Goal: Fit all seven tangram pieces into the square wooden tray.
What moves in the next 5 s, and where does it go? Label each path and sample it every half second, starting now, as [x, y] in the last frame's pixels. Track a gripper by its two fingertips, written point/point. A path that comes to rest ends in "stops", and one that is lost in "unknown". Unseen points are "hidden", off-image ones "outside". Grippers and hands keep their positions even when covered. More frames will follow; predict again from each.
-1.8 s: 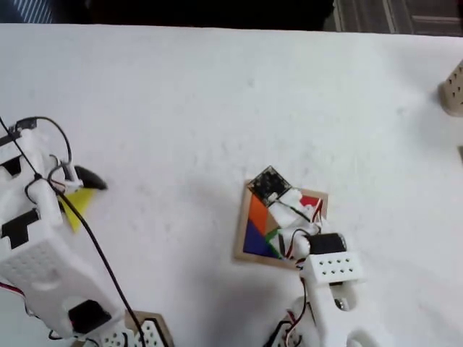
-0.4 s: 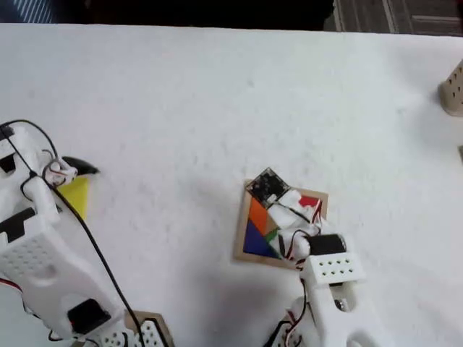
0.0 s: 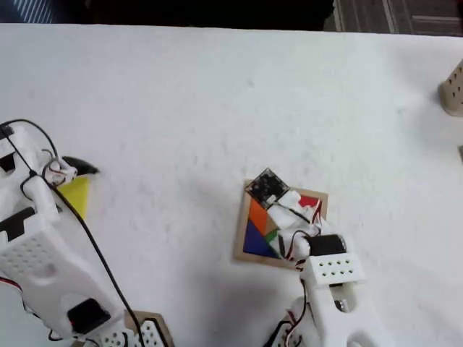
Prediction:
yellow triangle tangram piece: [71, 194] [66, 196] [61, 196] [51, 192] [51, 181] [51, 181] [51, 181] [52, 179] stops
left gripper: [100, 171]/[45, 197] [92, 188]/[45, 198] [84, 193]/[45, 198] [71, 203]/[43, 197] [76, 166]/[29, 178] [85, 158]/[30, 182] [79, 149]/[25, 173] [82, 152]/[29, 177] [83, 151]/[30, 177] [78, 143]/[27, 172] [73, 140]/[24, 171]

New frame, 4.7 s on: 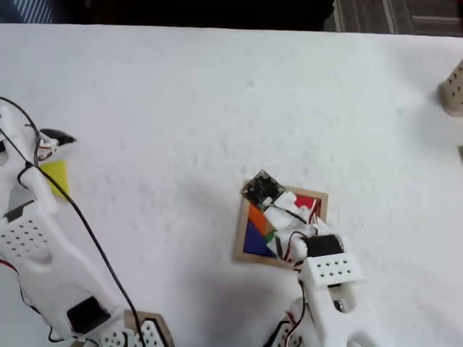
left gripper: [77, 140]/[26, 170] [71, 140]/[23, 171] [65, 140]/[19, 172] [65, 142]/[19, 174] [62, 155]/[21, 175] [71, 172]/[23, 185] [78, 178]/[25, 191] [79, 175]/[26, 187] [80, 171]/[27, 181] stops

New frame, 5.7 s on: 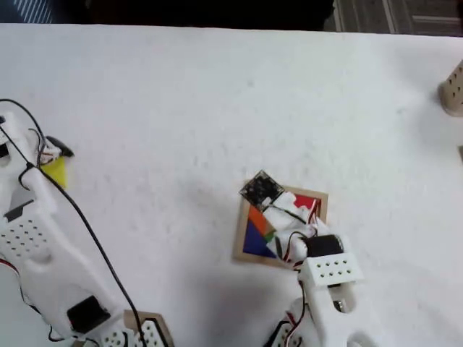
yellow triangle tangram piece: [48, 170] [48, 167] [48, 167] [38, 165] [35, 166] [35, 166] [33, 171] [35, 176] [37, 178] [39, 176] [59, 153]
left gripper: [74, 155]/[29, 173] [68, 148]/[28, 170] [68, 149]/[28, 170] [55, 161]/[28, 169] [44, 147]/[11, 172] [48, 137]/[12, 173] [41, 153]/[17, 175] [46, 160]/[21, 176] [44, 171]/[23, 179] [47, 168]/[26, 176] [69, 147]/[50, 155]

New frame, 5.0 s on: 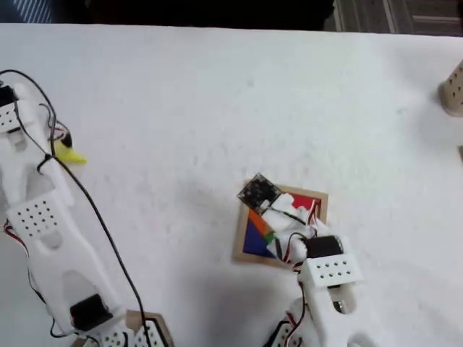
yellow triangle tangram piece: [59, 153] [63, 140] [71, 131] [75, 126] [74, 126] hidden hidden hidden hidden [65, 132] hidden
left gripper: [69, 147]/[50, 155] [70, 127]/[53, 137] [79, 122]/[61, 131] [83, 118]/[67, 127] [83, 123]/[66, 130] [86, 139]/[64, 141] [88, 155]/[62, 152] [80, 145]/[56, 145] [69, 127]/[49, 133] [62, 114]/[44, 123] [67, 116]/[49, 124]

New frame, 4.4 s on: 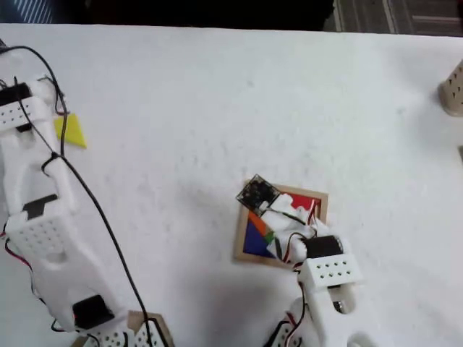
yellow triangle tangram piece: [65, 132] hidden hidden hidden [63, 163] [62, 177] hidden hidden hidden [67, 191] [71, 181]
left gripper: [61, 114]/[43, 123] [66, 116]/[48, 124] [71, 118]/[53, 125] [77, 120]/[58, 126] [81, 156]/[58, 157] [88, 184]/[55, 178] [78, 202]/[51, 202] [85, 196]/[50, 199] [92, 190]/[49, 196] [99, 184]/[48, 192] [90, 191]/[57, 189]

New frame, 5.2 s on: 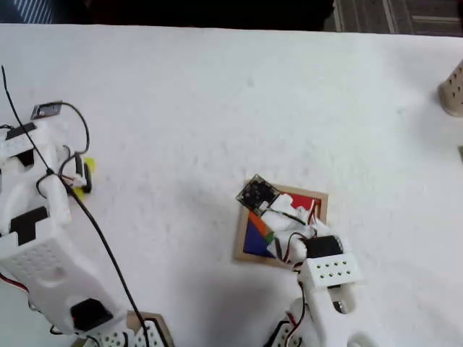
yellow triangle tangram piece: [74, 174] [72, 172] [73, 170] [73, 171] [74, 170] [76, 171] [80, 185] [80, 216] [78, 232] [78, 236] [78, 238]
left gripper: [88, 192]/[62, 187] [91, 165]/[43, 171] [101, 155]/[47, 176] [102, 161]/[49, 178] [103, 161]/[52, 177] [101, 158]/[54, 174] [87, 174]/[55, 178] [80, 196]/[55, 191] [68, 203]/[46, 198] [85, 225]/[52, 222] [111, 244]/[60, 241]

